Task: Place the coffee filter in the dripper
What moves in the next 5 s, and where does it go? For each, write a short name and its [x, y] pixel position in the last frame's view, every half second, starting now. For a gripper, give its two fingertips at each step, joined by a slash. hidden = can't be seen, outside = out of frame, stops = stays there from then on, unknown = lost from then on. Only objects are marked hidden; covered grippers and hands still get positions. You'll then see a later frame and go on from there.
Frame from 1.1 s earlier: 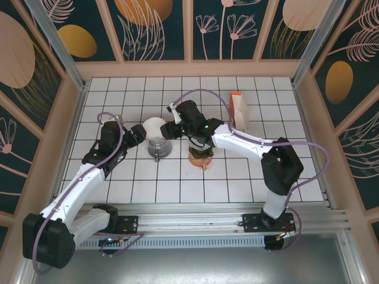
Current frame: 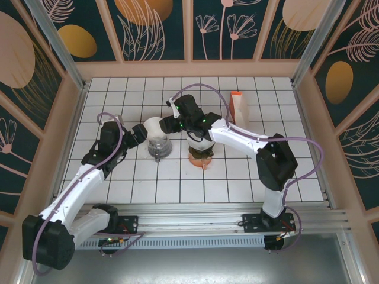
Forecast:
robot's left gripper: [125, 137]/[142, 129] [126, 136]/[143, 128] [132, 139]/[145, 133] [132, 140]/[146, 133] [130, 140]/[144, 133] [130, 140]/[144, 133] [129, 141]/[144, 133] [127, 138]/[144, 129] [112, 127]/[130, 116] [93, 126]/[112, 113] [89, 140]/[108, 129]
robot's right gripper: [163, 124]/[175, 119] [163, 123]/[175, 119] [164, 124]/[175, 119] [164, 124]/[175, 119] [164, 123]/[176, 118] [167, 127]/[179, 122] [167, 126]/[179, 122] [166, 118]/[179, 113] [187, 106]/[206, 102] [227, 110]/[249, 113] [233, 112]/[254, 116]

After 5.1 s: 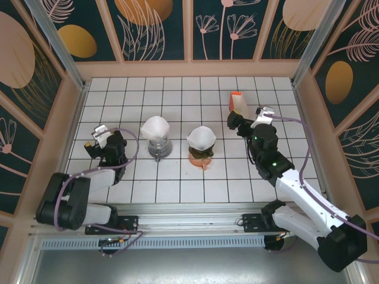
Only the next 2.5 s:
robot's left gripper: [89, 142]/[109, 131] [91, 136]/[111, 126] [96, 135]/[117, 128] stops
robot's right gripper: [235, 111]/[256, 116] [241, 111]/[262, 117] [254, 116]/[274, 125] [264, 120]/[284, 129] [263, 129]/[283, 135] [261, 127]/[280, 132]

